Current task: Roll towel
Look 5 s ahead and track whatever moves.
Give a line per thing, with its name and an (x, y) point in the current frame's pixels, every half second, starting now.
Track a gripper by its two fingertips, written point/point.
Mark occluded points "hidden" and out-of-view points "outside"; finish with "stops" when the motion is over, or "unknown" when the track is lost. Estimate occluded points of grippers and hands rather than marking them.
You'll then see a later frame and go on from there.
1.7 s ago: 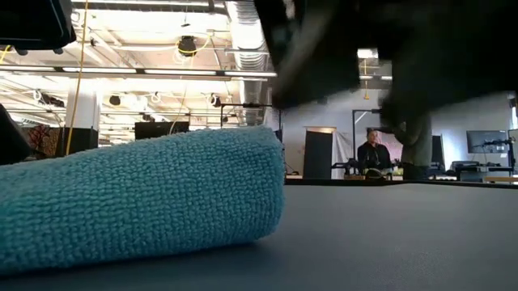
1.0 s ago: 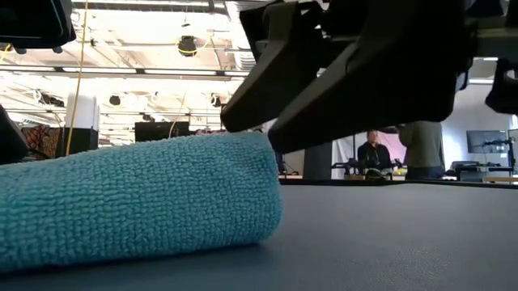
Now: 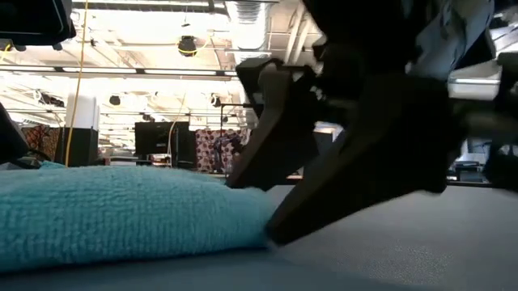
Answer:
light blue towel: (128, 215) (138, 212) (147, 209) (138, 200) (130, 191) (136, 201) (141, 205) (144, 204) (144, 207) (144, 207) (140, 209)
left gripper: (36, 186)/(44, 179) outside outside outside (91, 137)/(115, 134) (88, 182)/(102, 166) (93, 202)/(107, 188) (99, 202)/(113, 189) (79, 202)/(96, 188) stops
right gripper: (272, 239)/(229, 186) (274, 221)/(247, 185) (277, 202)/(265, 184) (260, 191)/(260, 188) (243, 179)/(254, 192) (233, 180)/(248, 194) (238, 177)/(256, 193) (264, 174)/(279, 190) (290, 113)/(288, 102) (303, 139)/(261, 131) (274, 181)/(252, 160)

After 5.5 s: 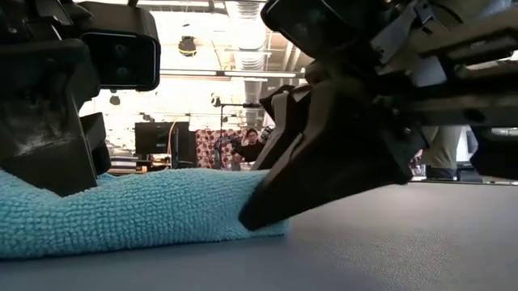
light blue towel: (136, 210) (142, 205) (147, 198) (143, 191) (140, 188) (136, 185) (136, 182) (140, 184) (147, 191) (152, 198) (155, 195)
left gripper: (79, 200)/(97, 188) (56, 147)/(98, 138) (36, 105)/(96, 102) (50, 126)/(95, 123) (74, 150)/(104, 136) (70, 143)/(101, 131) (52, 128)/(89, 120) (70, 135)/(101, 128) (112, 157)/(127, 149) (105, 179)/(120, 172) (101, 180)/(115, 173)
right gripper: (245, 223)/(243, 190) (251, 217)/(255, 197) (255, 207)/(267, 202) (256, 192)/(274, 204) (256, 193)/(277, 204) (253, 192)/(275, 205) (257, 194)/(278, 206) (258, 195)/(279, 206) (258, 195)/(279, 206) (248, 186)/(290, 205) (264, 153)/(294, 176)

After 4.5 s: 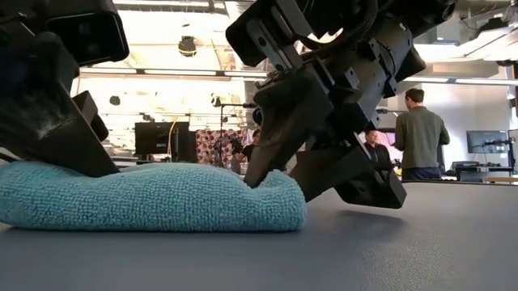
light blue towel: (152, 198) (155, 195) (157, 193) (158, 193) (159, 193) (159, 193) (155, 194) (150, 196) (148, 197) (158, 197) (173, 186)
left gripper: (105, 179)/(120, 172) (101, 180)/(115, 173) (96, 182)/(111, 174) (96, 183)/(111, 175) (98, 184)/(113, 175) (99, 186)/(114, 175) (98, 186)/(113, 176) (96, 187)/(112, 177) (87, 186)/(107, 176) (47, 176)/(85, 168) (96, 148)/(93, 154)
right gripper: (248, 186)/(290, 205) (264, 153)/(294, 176) (279, 120)/(298, 147) (289, 130)/(287, 139) (297, 152)/(273, 138) (306, 173)/(258, 137) (287, 184)/(256, 154) (267, 195)/(254, 172) (253, 202)/(255, 187) (257, 196)/(270, 192) (261, 167)/(275, 180)

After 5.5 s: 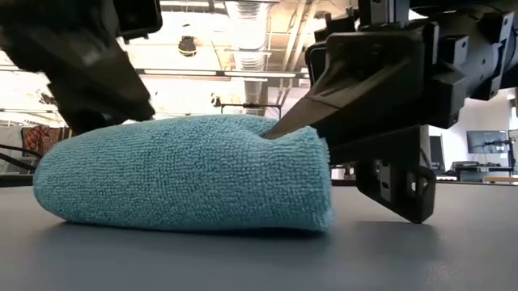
light blue towel: (188, 175) (192, 175) (193, 176) (202, 179) (216, 182) (236, 189) (222, 192) (222, 198) (220, 198) stops
left gripper: (146, 120)/(101, 141) (151, 125)/(147, 134) (130, 151)/(140, 153) (117, 170)/(125, 171) (117, 171)/(125, 173) (125, 162)/(134, 162) (144, 94)/(168, 71) (129, 174)/(147, 167) (144, 175)/(160, 168) (158, 175)/(172, 169) (172, 176)/(185, 170)
right gripper: (264, 138)/(279, 168) (269, 138)/(285, 168) (270, 138)/(287, 168) (282, 141)/(302, 170) (293, 150)/(314, 178) (324, 176)/(344, 198) (316, 191)/(342, 209) (312, 190)/(340, 209) (305, 185)/(341, 209) (298, 180)/(343, 209) (291, 175)/(344, 209)

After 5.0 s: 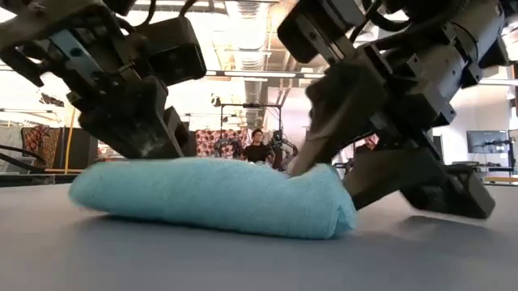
light blue towel: (217, 197) (215, 180) (212, 174) (209, 174) (206, 174) (202, 175) (198, 170) (162, 176) (143, 180) (135, 181) (127, 182)
left gripper: (172, 176)/(185, 170) (163, 176)/(174, 173) (158, 176)/(168, 175) (155, 176)/(164, 175) (152, 176)/(161, 175) (147, 176)/(156, 175) (144, 175)/(153, 173) (148, 164)/(164, 164) (173, 169)/(186, 167) (212, 183)/(215, 179) (251, 198)/(244, 190)
right gripper: (291, 175)/(344, 209) (317, 111)/(342, 140) (324, 101)/(338, 126) (320, 125)/(332, 148) (316, 150)/(327, 171) (323, 160)/(334, 183) (296, 132)/(309, 155) (290, 187)/(301, 198) (286, 209)/(297, 216) (285, 211)/(296, 217) (283, 212)/(295, 218)

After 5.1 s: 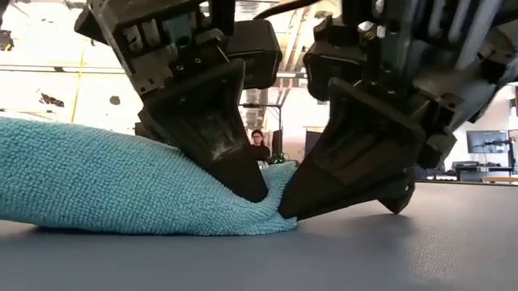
light blue towel: (125, 183) (90, 181) (44, 182) (25, 178) (26, 175) (29, 175) stops
left gripper: (259, 200)/(249, 192) (181, 199)/(180, 192) (76, 187)/(79, 182) (34, 176)/(36, 173) (36, 172)/(39, 169) (44, 171)/(47, 167) (49, 160)/(30, 161) (73, 139)/(57, 131) (65, 175)/(57, 167) (70, 180)/(67, 174) (128, 126)/(123, 120)
right gripper: (282, 213)/(295, 218) (322, 133)/(332, 147) (358, 71)/(363, 84) (358, 63)/(362, 75) (349, 63)/(355, 75) (342, 61)/(349, 74) (342, 60)/(348, 73) (342, 58)/(347, 71) (338, 57)/(343, 70) (337, 59)/(342, 71) (334, 31)/(338, 43)

